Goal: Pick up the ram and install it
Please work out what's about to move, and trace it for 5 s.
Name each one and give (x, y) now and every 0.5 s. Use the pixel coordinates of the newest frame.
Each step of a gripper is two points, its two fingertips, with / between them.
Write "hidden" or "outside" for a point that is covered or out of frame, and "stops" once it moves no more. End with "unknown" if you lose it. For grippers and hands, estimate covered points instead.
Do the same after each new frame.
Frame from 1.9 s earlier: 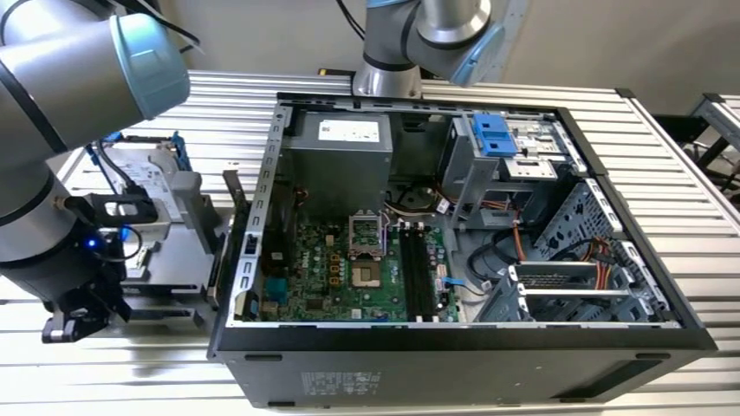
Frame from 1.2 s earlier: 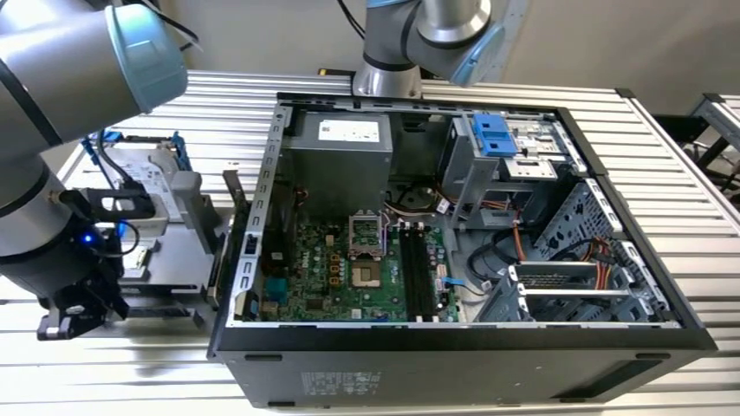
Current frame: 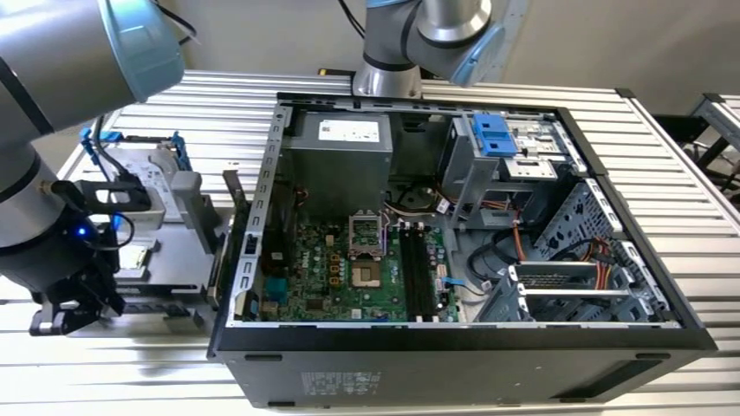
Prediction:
RAM stick: (117, 307) (115, 306) (114, 304) (112, 303) (111, 301) (110, 299) (108, 298) (107, 296) (106, 294) stops
gripper: (115, 309)/(115, 309) (114, 308)/(114, 308) (112, 306)/(112, 306) (110, 304)/(110, 304) (108, 303)/(108, 303) (107, 301)/(107, 301) (105, 299)/(105, 299) (103, 297)/(103, 297) (101, 295)/(101, 295) (99, 293)/(99, 293) (97, 290)/(97, 290)

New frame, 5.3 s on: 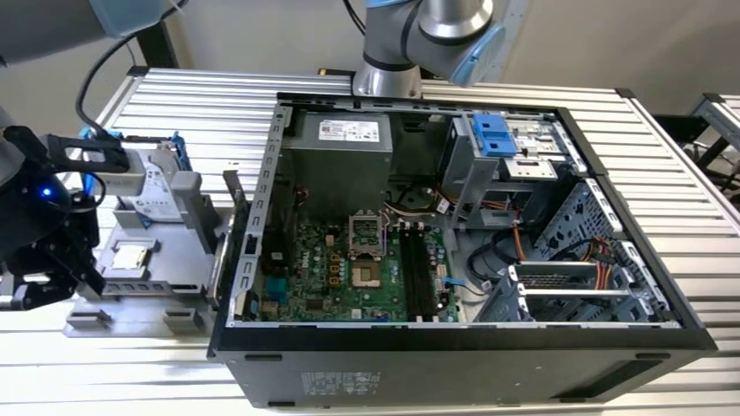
RAM stick: (104, 289) (103, 285) (101, 282) (100, 278) (99, 274) (98, 269) (96, 265) (95, 260) (93, 252) (92, 244) (90, 236)
gripper: (95, 289)/(95, 289) (93, 286)/(93, 286) (90, 283)/(90, 283) (88, 279)/(88, 279) (86, 276)/(86, 276) (84, 272)/(84, 272) (81, 267)/(81, 267) (78, 262)/(78, 262) (77, 255)/(77, 255) (77, 247)/(77, 247) (77, 237)/(77, 237)

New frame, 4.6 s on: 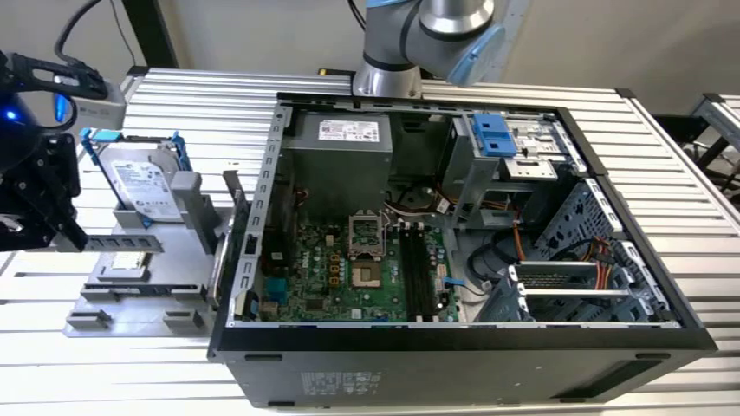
RAM stick: (91, 243) (90, 235) (88, 227) (86, 219) (85, 211) (80, 202) (74, 193) (69, 186) (67, 184) (67, 184) (74, 184)
gripper: (77, 245)/(77, 245) (77, 235)/(77, 235) (78, 227)/(78, 227) (76, 220)/(76, 220) (72, 212)/(72, 212) (66, 203)/(66, 203) (60, 195)/(60, 195) (55, 188)/(55, 188) (53, 186)/(53, 186) (53, 186)/(53, 186) (60, 186)/(60, 186)

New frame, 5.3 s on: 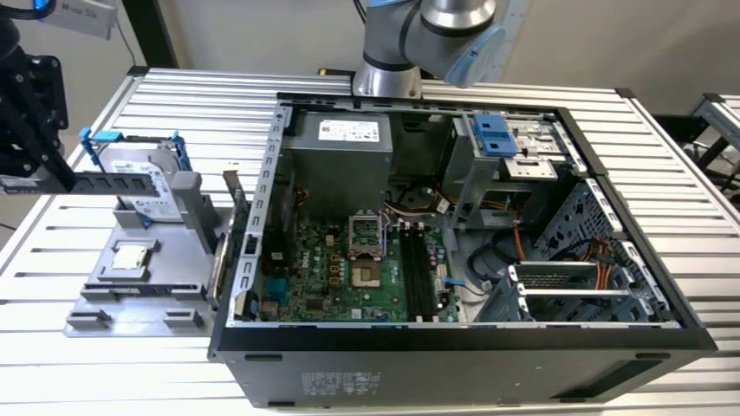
RAM stick: (79, 184) (88, 184) (99, 184) (112, 185) (126, 185) (140, 185) (154, 185) (169, 185) (186, 185) (202, 185) (218, 185)
gripper: (66, 186)/(66, 186) (76, 186)/(76, 186) (88, 187)/(88, 187) (102, 187)/(102, 187) (114, 187)/(114, 187) (128, 187)/(128, 187) (144, 187)/(144, 187) (160, 188)/(160, 188) (176, 188)/(176, 188) (192, 188)/(192, 188) (209, 188)/(209, 188)

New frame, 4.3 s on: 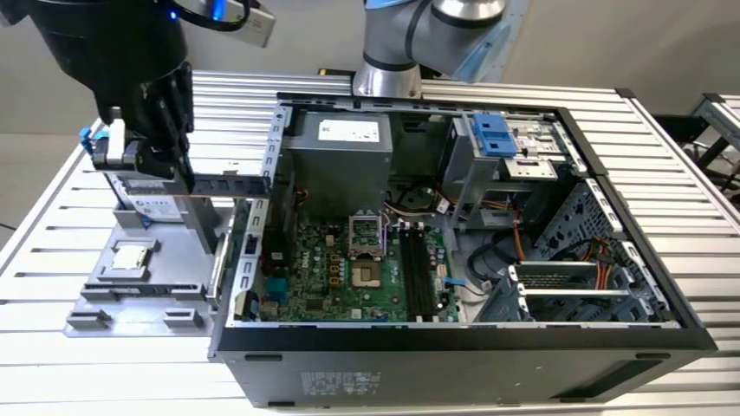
RAM stick: (195, 185) (212, 185) (228, 186) (244, 186) (261, 186) (277, 186) (293, 186) (310, 186) (326, 186) (343, 186) (360, 186)
gripper: (185, 188)/(185, 188) (202, 188)/(202, 188) (219, 188)/(219, 188) (235, 189)/(235, 189) (252, 189)/(252, 189) (268, 189)/(268, 189) (284, 189)/(284, 189) (301, 190)/(301, 190) (317, 190)/(317, 190) (332, 190)/(332, 190) (350, 190)/(350, 190)

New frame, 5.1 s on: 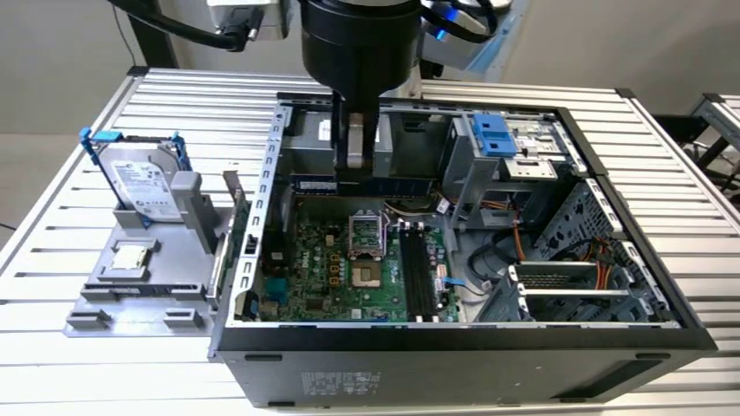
RAM stick: (363, 186) (380, 186) (397, 187) (414, 187) (427, 187) (437, 187) (446, 187) (454, 187) (461, 187) (467, 187) (476, 187)
gripper: (354, 190)/(354, 190) (370, 191)/(370, 191) (386, 191)/(386, 191) (402, 191)/(402, 191) (413, 191)/(413, 191) (423, 191)/(423, 191) (429, 191)/(429, 191) (437, 192)/(437, 192) (444, 192)/(444, 192) (449, 192)/(449, 192) (463, 192)/(463, 192)

